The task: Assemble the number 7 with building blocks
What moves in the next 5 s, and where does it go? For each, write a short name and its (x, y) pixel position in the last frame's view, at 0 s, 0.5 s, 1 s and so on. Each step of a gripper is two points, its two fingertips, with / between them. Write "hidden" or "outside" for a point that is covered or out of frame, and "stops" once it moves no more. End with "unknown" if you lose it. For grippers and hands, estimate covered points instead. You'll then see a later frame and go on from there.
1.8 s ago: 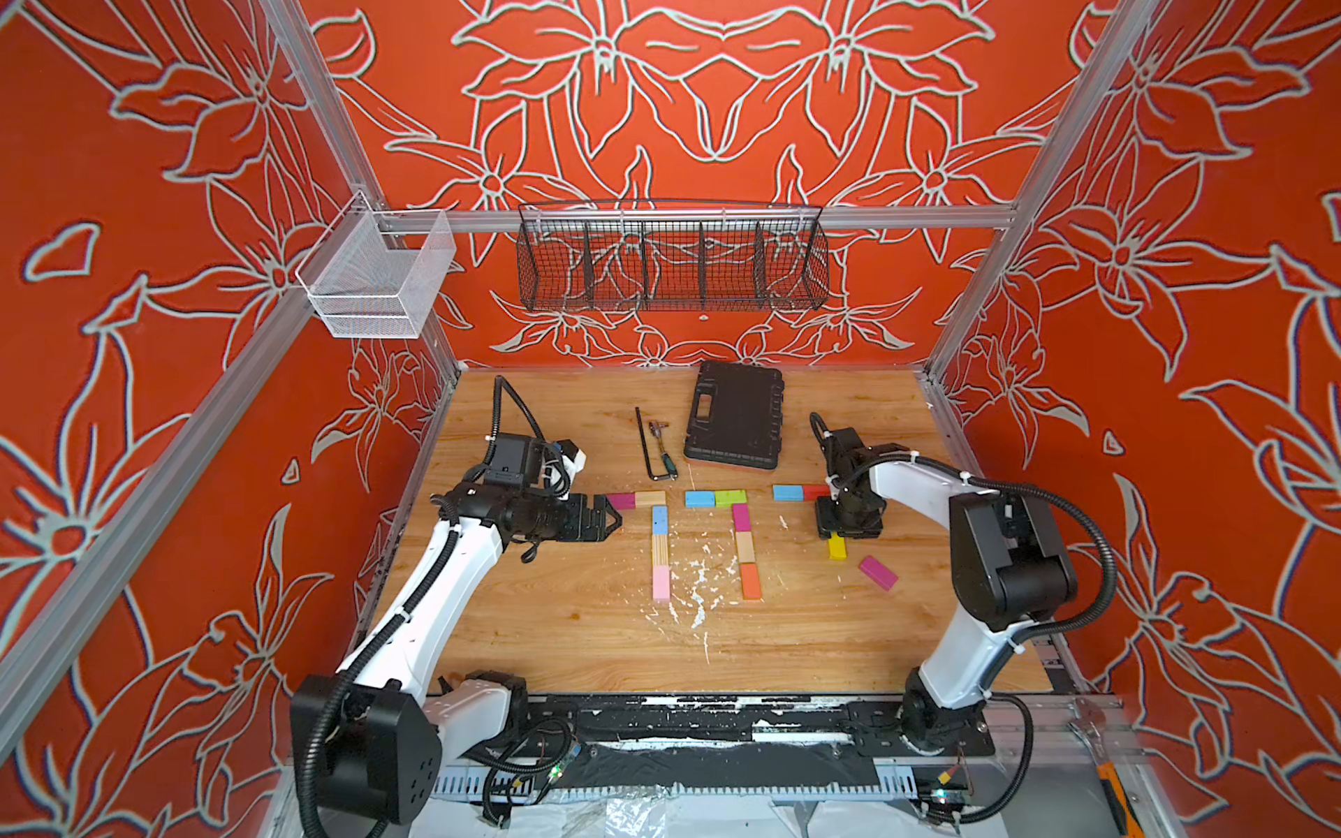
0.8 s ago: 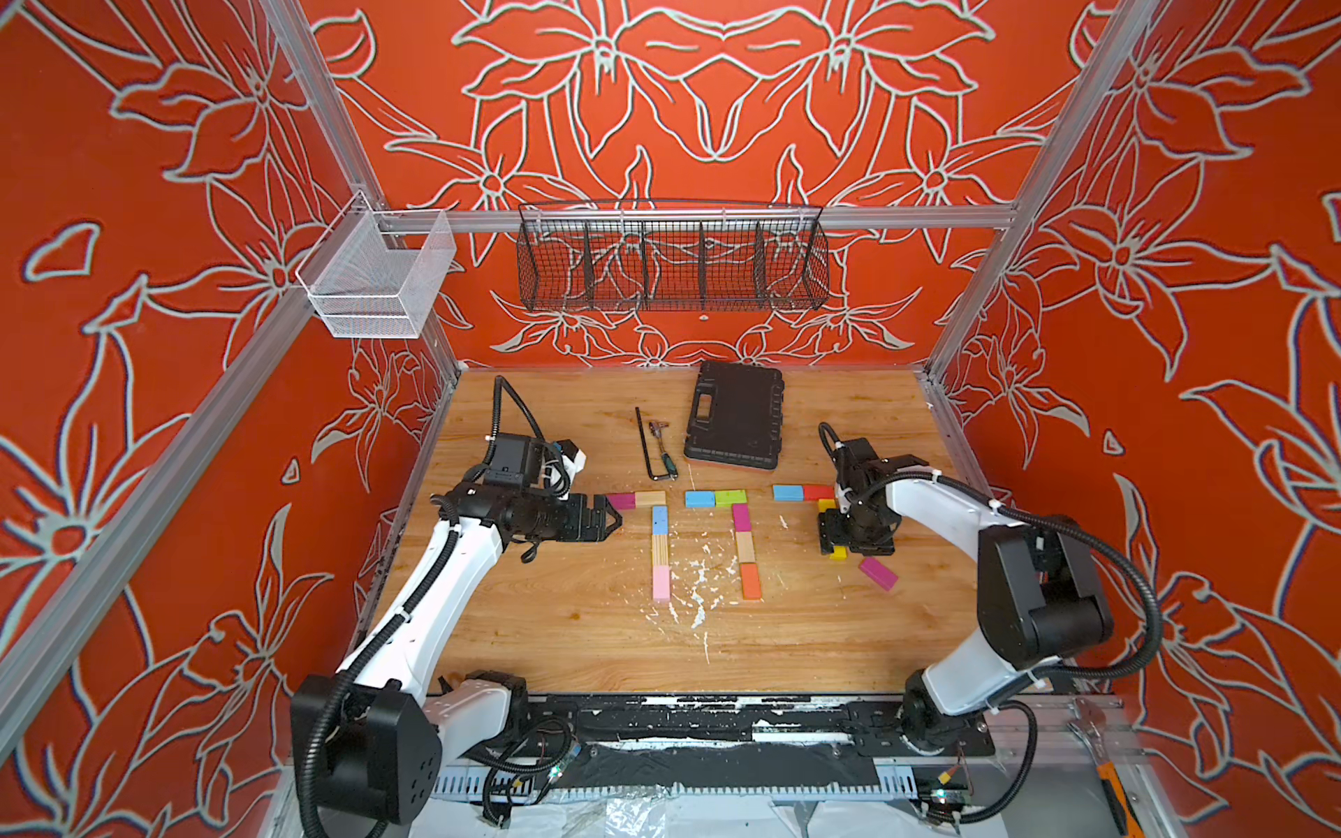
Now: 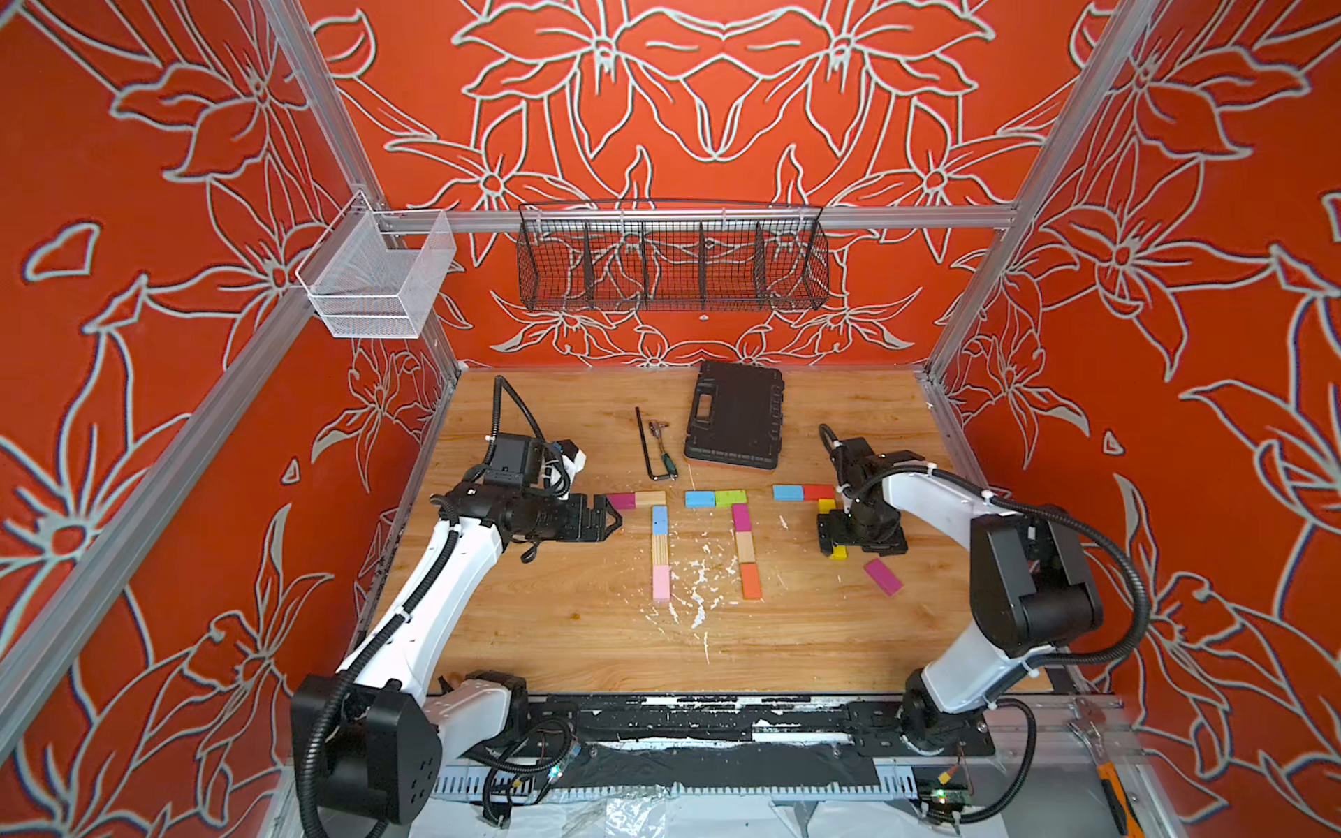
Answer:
magenta block: (882, 576) (882, 576) (872, 596) (870, 599) (870, 599) (870, 599) (870, 599) (870, 599) (870, 599) (857, 601) (841, 604)
right gripper: (826, 551)/(826, 534) (837, 551)/(841, 534) (826, 567)/(836, 548) (810, 556)/(816, 539) (815, 555)/(819, 538) (825, 555)/(829, 540) (821, 552)/(827, 537) (836, 569)/(844, 550) (839, 576)/(849, 555) (829, 585)/(838, 566) (819, 596)/(826, 579)

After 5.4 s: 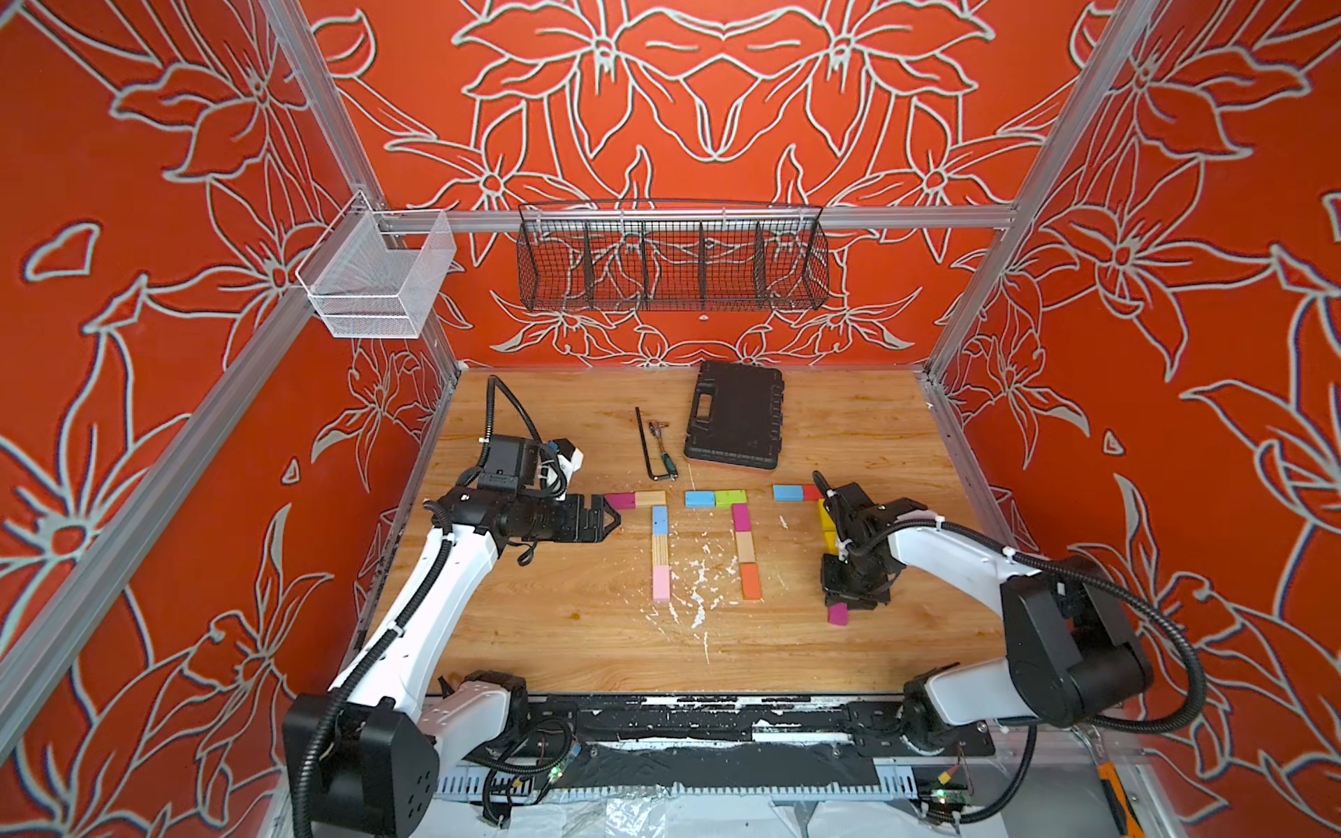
right gripper: (828, 599)/(830, 585) (828, 597)/(828, 582) (831, 592)/(829, 579) (833, 588)/(830, 575) (834, 584)/(830, 572) (834, 582)/(830, 570) (829, 575)/(827, 561) (823, 567)/(823, 551) (835, 557)/(831, 542) (857, 593)/(831, 556) (859, 619)/(824, 566)

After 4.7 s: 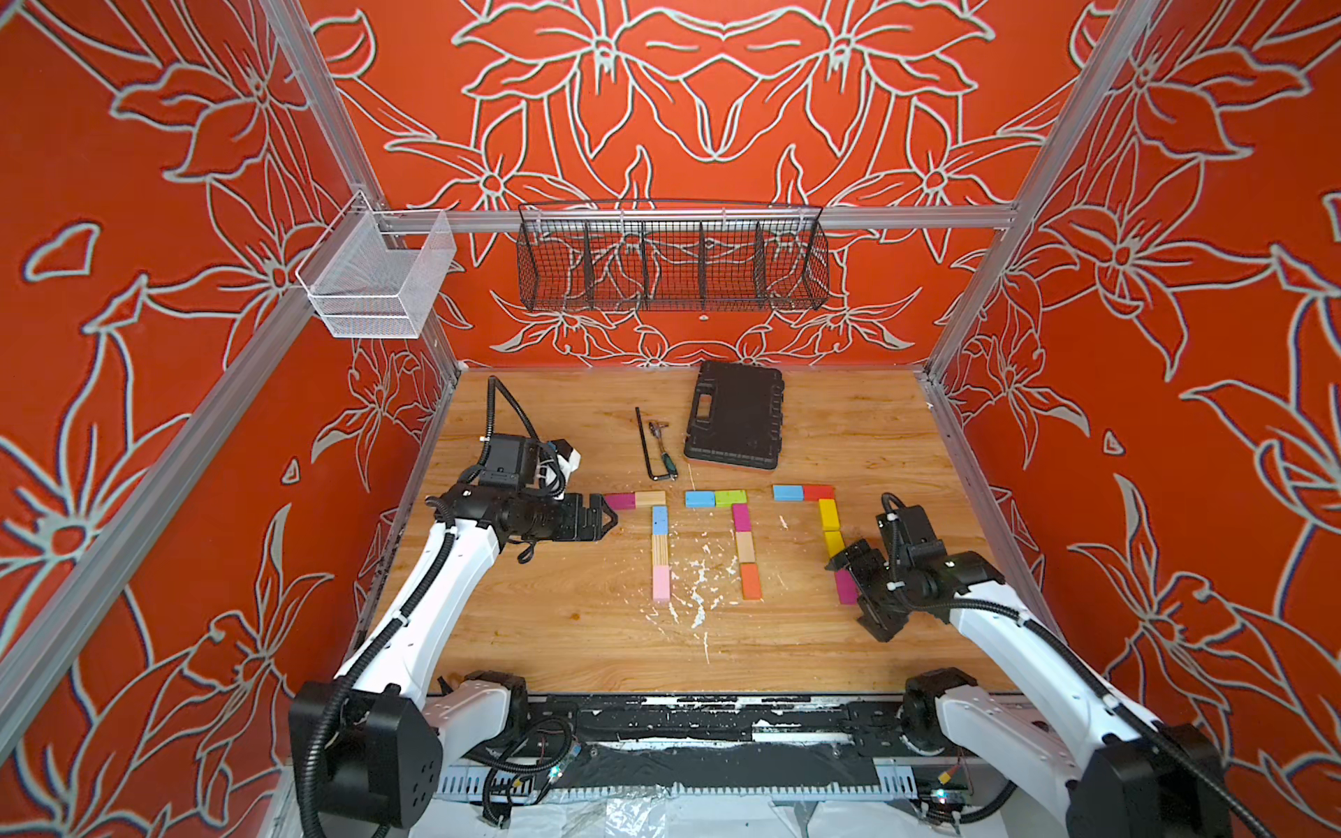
right gripper: (861, 620)/(826, 568) (857, 618)/(824, 566) (851, 611)/(820, 557) (849, 606)/(819, 552) (849, 602)/(819, 549) (849, 600)/(819, 549) (847, 597)/(819, 547) (846, 597)/(819, 547) (848, 599)/(821, 548) (880, 549)/(842, 507) (842, 484)/(828, 467)

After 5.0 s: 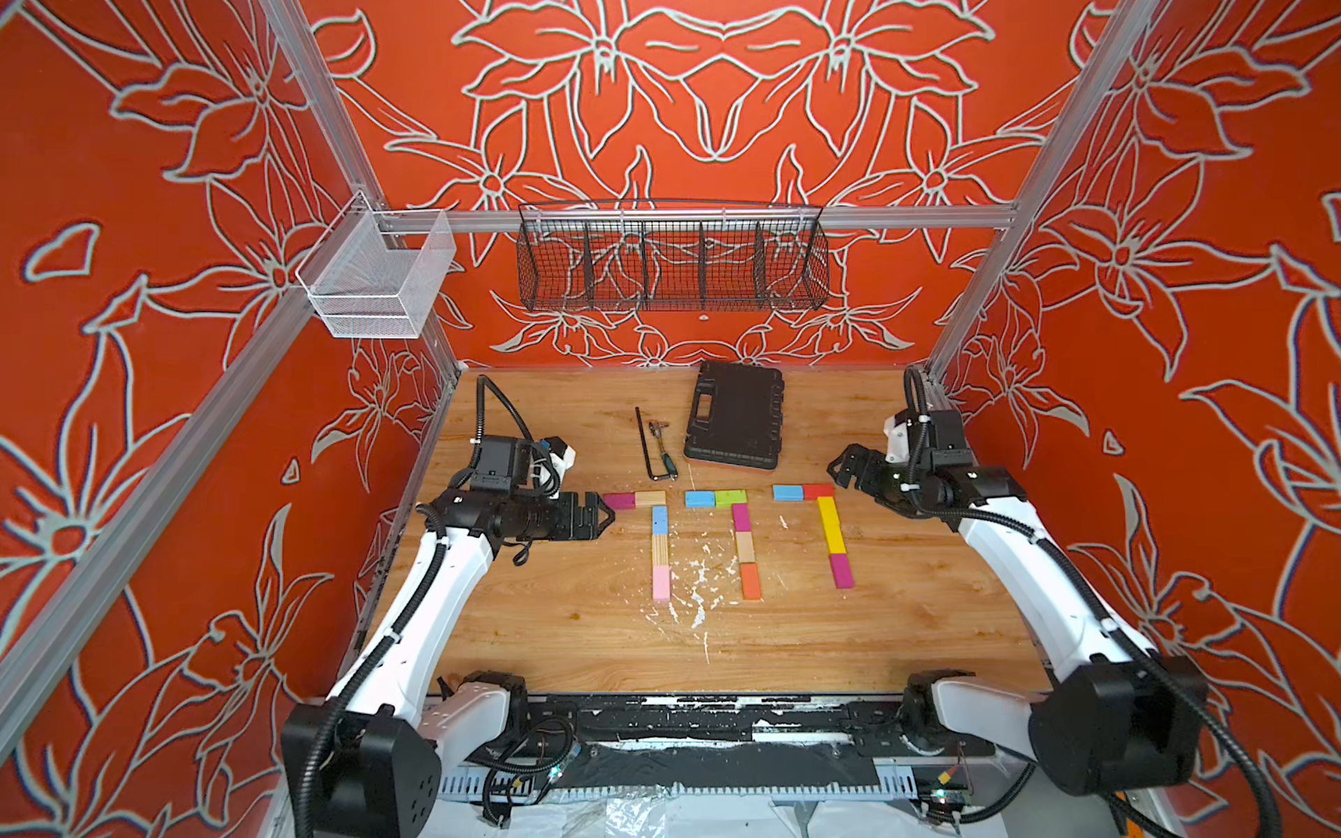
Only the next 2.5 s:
left gripper: (614, 511)/(612, 524) (589, 495)/(592, 517) (564, 479)/(572, 509) (549, 476)/(559, 512) (557, 488)/(565, 523) (564, 494)/(570, 530)
right gripper: (842, 484)/(828, 467) (839, 496)/(828, 474) (836, 508)/(829, 482) (836, 532)/(832, 501) (838, 543)/(834, 512) (838, 528)/(834, 492)

